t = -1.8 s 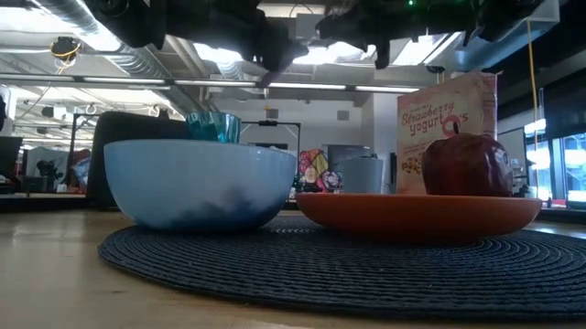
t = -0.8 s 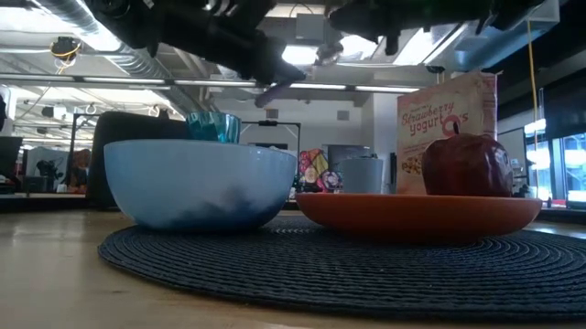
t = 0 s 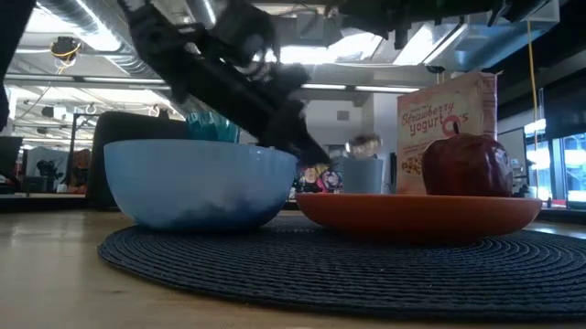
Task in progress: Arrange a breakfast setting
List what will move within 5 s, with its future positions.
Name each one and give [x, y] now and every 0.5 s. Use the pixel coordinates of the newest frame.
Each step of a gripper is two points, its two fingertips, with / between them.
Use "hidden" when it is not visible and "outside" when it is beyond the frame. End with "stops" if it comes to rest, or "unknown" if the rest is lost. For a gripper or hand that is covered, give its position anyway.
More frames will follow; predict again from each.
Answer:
spoon with purple handle: [324, 164] [319, 199] [317, 212] stops
robot's left gripper: [329, 160]/[331, 161] [323, 199]/[326, 198] [319, 204]/[323, 203] [322, 175]/[329, 172] [293, 114]/[299, 114] [240, 107]/[245, 108] [205, 86]/[210, 86] [157, 61]/[164, 61] [162, 74]/[167, 77] [199, 80]/[203, 82] [227, 107]/[229, 106]
robot's right gripper: [339, 12]/[343, 22] [339, 21]/[344, 30] [339, 19]/[344, 28] [340, 20]/[344, 29] [345, 19]/[349, 28] [352, 30]/[356, 37] [373, 46]/[377, 48] [390, 41]/[395, 44] [370, 22]/[370, 29] [353, 35]/[354, 40] [355, 41]/[357, 45]

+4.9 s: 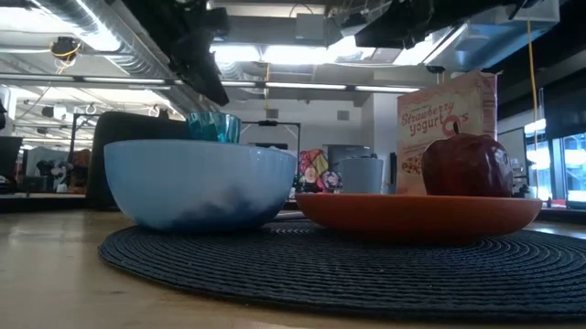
teal drinking glass: [213, 161] [226, 155] [239, 149] [255, 144] [270, 145] [269, 152] [267, 155] [276, 141] [276, 140] [272, 147] [273, 151]
robot's left gripper: [227, 104]/[229, 103] [230, 108]/[232, 104] [230, 142]/[231, 140] [251, 112]/[251, 112] [267, 126]/[267, 126] [260, 138]/[260, 138] [250, 136]/[250, 136] [269, 114]/[269, 114] [263, 116]/[263, 116] [261, 128]/[260, 128] [261, 135]/[253, 134]
robot's right gripper: [355, 41]/[356, 45] [355, 43]/[357, 46] [356, 43]/[357, 47] [356, 44]/[357, 47] [362, 51]/[364, 53] [375, 38]/[378, 41] stops

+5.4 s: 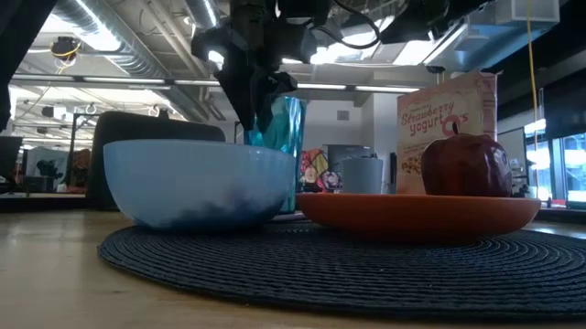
robot's left gripper: [263, 135]/[251, 132] [261, 116]/[247, 113] [295, 38]/[289, 29] [266, 0]/outside [234, 33]/[234, 21] [200, 44]/[198, 31] [180, 72]/[177, 59] [180, 73]/[176, 59] [180, 74]/[176, 63] [159, 62]/[153, 52] [159, 75]/[154, 66]
robot's right gripper: [379, 40]/[382, 43] [385, 34]/[388, 38] outside outside [467, 47]/[460, 58] [477, 31]/[468, 44] [472, 55]/[464, 66] [463, 75]/[454, 86] [463, 86]/[454, 97] [466, 90]/[456, 101] [465, 92]/[456, 103]

